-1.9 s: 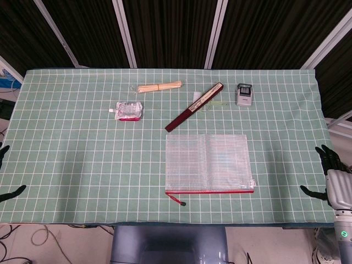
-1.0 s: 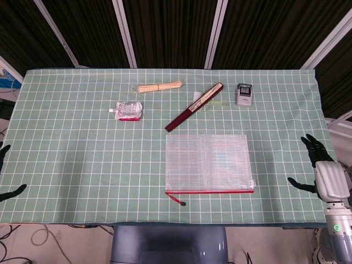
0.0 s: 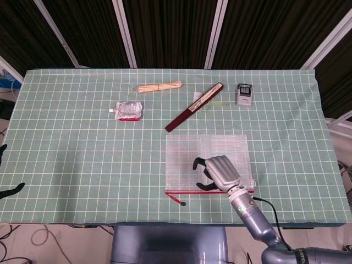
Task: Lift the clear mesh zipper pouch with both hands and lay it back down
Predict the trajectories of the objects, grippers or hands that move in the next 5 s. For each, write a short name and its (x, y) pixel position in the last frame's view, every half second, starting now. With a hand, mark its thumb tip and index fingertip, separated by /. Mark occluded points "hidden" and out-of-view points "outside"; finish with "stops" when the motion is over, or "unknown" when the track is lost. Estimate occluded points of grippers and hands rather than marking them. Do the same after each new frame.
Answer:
left robot hand: (24, 184)/(7, 145) (25, 184)/(9, 146) (26, 185)/(10, 146) (26, 185)/(10, 146) (26, 185)/(10, 146) (26, 185)/(10, 146) (25, 184)/(10, 145) (27, 183)/(11, 144) (36, 174)/(23, 134) (73, 152)/(75, 112) (118, 145)/(128, 123)
right robot hand: (197, 184)/(194, 168) (180, 200)/(178, 189) (179, 204)/(178, 194) (179, 205)/(179, 197) (179, 206)/(180, 198) (179, 203)/(180, 198) (180, 203)/(181, 199) (180, 197)/(181, 194) (179, 181)/(179, 177) (174, 164)/(174, 160) (172, 162)/(172, 157)

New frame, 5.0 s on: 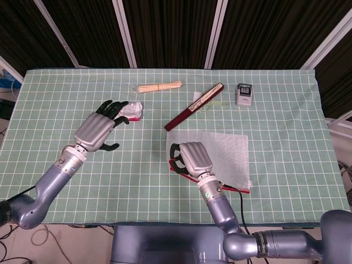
clear mesh zipper pouch: (208, 159) (207, 159) (206, 160) (206, 159) (206, 159) (206, 159) (204, 158) (200, 156) (194, 150) (186, 140) (183, 134)
left robot hand: (118, 145)/(128, 123) (140, 156)/(148, 140) (157, 165)/(163, 152) (166, 168)/(170, 154) (168, 166)/(172, 153) (169, 163)/(172, 154) (169, 155)/(171, 150) (169, 146)/(171, 143) (167, 139)/(169, 135) (158, 130)/(159, 126) (141, 127)/(142, 124)
right robot hand: (172, 162)/(172, 157) (169, 162)/(169, 158) (168, 162)/(168, 158) (169, 161)/(170, 157) (171, 161)/(172, 156) (173, 161)/(172, 157) (177, 162)/(177, 158) (184, 163)/(184, 158) (192, 161)/(193, 157) (207, 153)/(208, 149) (228, 142)/(229, 138)

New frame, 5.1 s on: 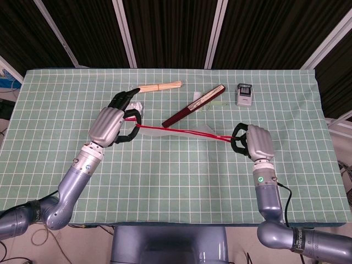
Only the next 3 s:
clear mesh zipper pouch: (183, 133) (184, 131) (183, 131) (186, 135) (192, 155) (193, 171) (193, 171)
left robot hand: (137, 127)/(139, 124) (133, 127)/(134, 123) (130, 127)/(132, 124) (131, 132)/(133, 127) (128, 146)/(130, 127) (99, 159)/(99, 131) (45, 177)/(34, 142)
right robot hand: (233, 140)/(233, 136) (246, 134)/(247, 130) (253, 132)/(254, 129) (258, 133)/(259, 129) (262, 141)/(267, 126) (272, 156)/(285, 129) (295, 176)/(310, 140)

